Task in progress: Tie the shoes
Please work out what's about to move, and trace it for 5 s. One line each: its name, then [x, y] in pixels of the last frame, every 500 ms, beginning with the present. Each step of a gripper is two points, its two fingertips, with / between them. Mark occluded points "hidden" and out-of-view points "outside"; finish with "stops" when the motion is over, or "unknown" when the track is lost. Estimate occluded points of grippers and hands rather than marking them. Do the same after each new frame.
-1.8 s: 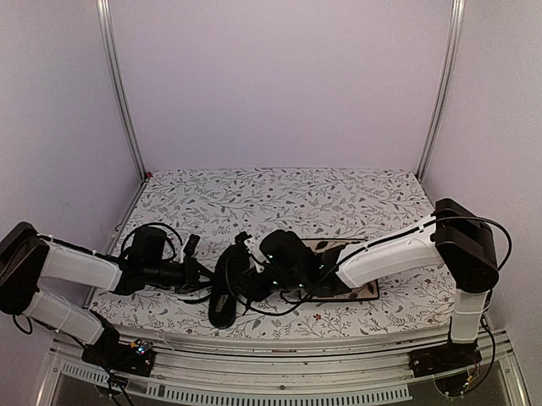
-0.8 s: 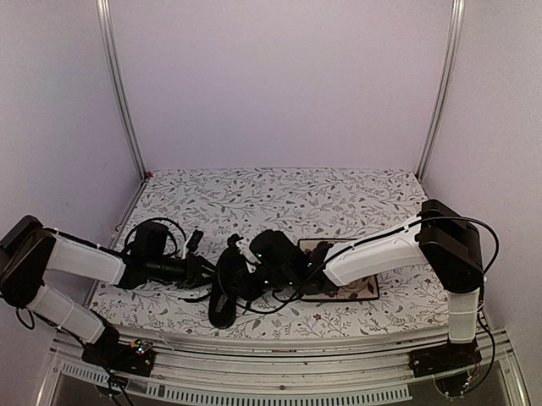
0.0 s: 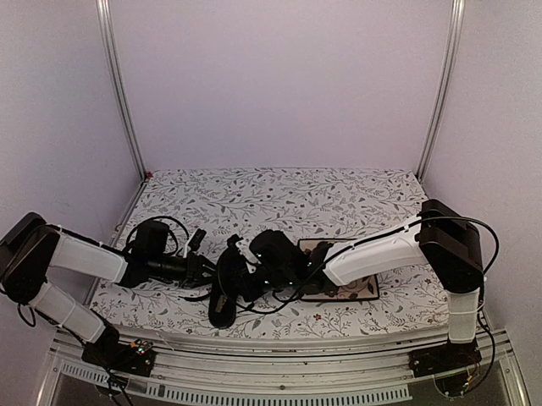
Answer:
robot's left gripper: [220, 277]/[225, 274] [220, 276]/[224, 273] [222, 275]/[224, 273] [224, 275]/[226, 274] [225, 276]/[225, 276] [222, 275]/[222, 275] [218, 274]/[218, 274] [218, 274]/[218, 274] [218, 274]/[218, 274] [215, 273]/[215, 273] [207, 274]/[207, 274]
robot's right gripper: [232, 284]/[233, 284] [225, 279]/[225, 278] [225, 281]/[225, 280] [225, 281]/[225, 281] [225, 282]/[225, 282] [229, 282]/[239, 276] [221, 275]/[235, 266] [205, 276]/[218, 266] [203, 275]/[211, 269] [219, 274]/[220, 274] [241, 273]/[241, 273]

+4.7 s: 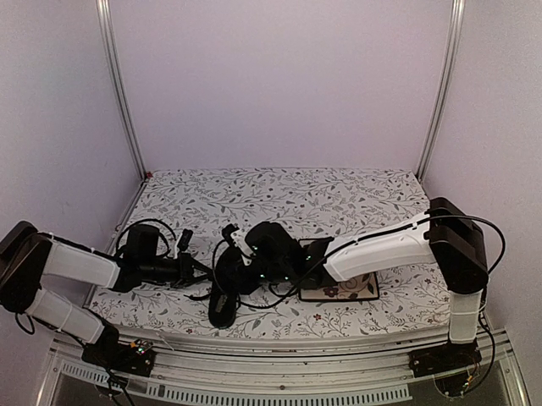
robot's left gripper: [212, 273]/[212, 273] [201, 275]/[201, 275] [193, 275]/[193, 275] [191, 277]/[191, 277] [186, 279]/[186, 279] [188, 248]/[196, 245] [206, 262]/[214, 264] [220, 267]/[228, 273] [226, 274]/[233, 279] stops
robot's right gripper: [229, 273]/[229, 273] [243, 270]/[243, 270] [249, 270]/[249, 270] [251, 272]/[251, 272] [254, 269]/[254, 269] [235, 247]/[238, 247] [246, 250]/[260, 248] [257, 275]/[266, 274] [242, 277]/[248, 277] [241, 281]/[242, 281] [245, 282]/[245, 282]

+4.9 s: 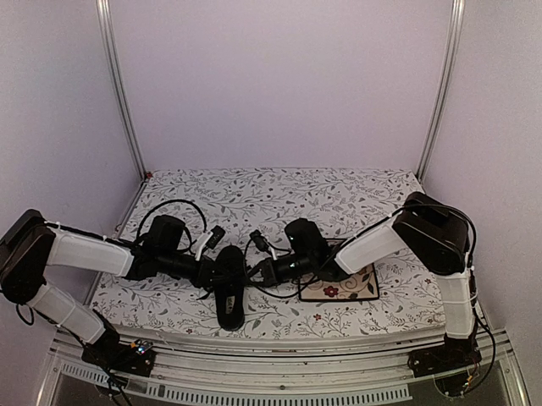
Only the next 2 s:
robot's left gripper: [230, 276]/[232, 278] [229, 276]/[231, 277] [226, 273]/[234, 278] [210, 205]/[230, 210] [111, 231]/[132, 216]
robot's right gripper: [244, 282]/[244, 282] [263, 287]/[264, 287] [269, 287]/[275, 287] [285, 232]/[307, 231] [411, 206]/[435, 216]

